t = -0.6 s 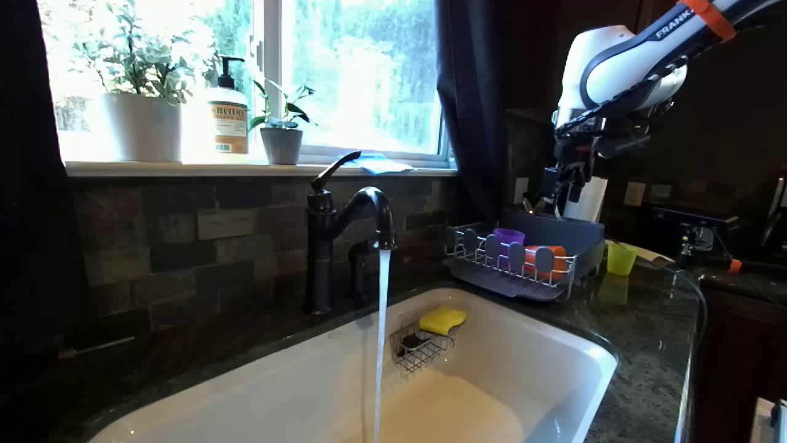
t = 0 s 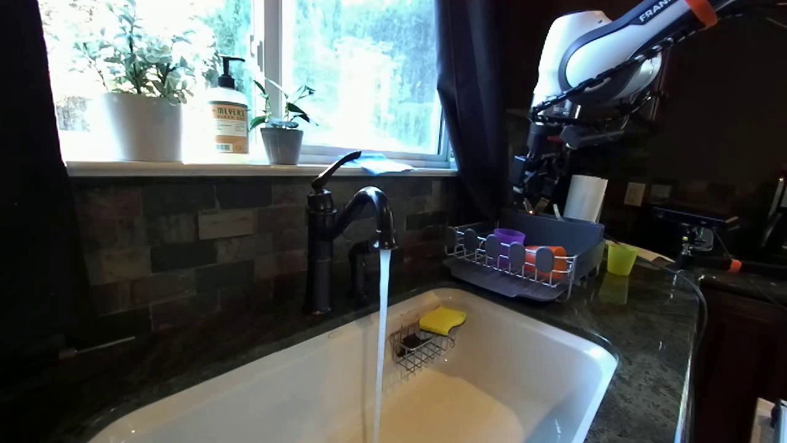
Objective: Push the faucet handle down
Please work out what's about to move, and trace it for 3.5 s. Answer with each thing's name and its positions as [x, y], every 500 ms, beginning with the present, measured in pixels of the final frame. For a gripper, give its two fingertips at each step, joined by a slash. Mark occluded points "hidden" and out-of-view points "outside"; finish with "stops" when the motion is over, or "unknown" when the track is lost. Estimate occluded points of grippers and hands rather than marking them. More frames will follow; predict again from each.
black robot gripper: [515, 206]/[537, 215] [458, 184]/[491, 195] [400, 163]/[444, 175] [360, 148]/[405, 166] [334, 139]/[380, 162] [342, 146]/[389, 167] [349, 152]/[398, 171] [354, 156]/[405, 174]

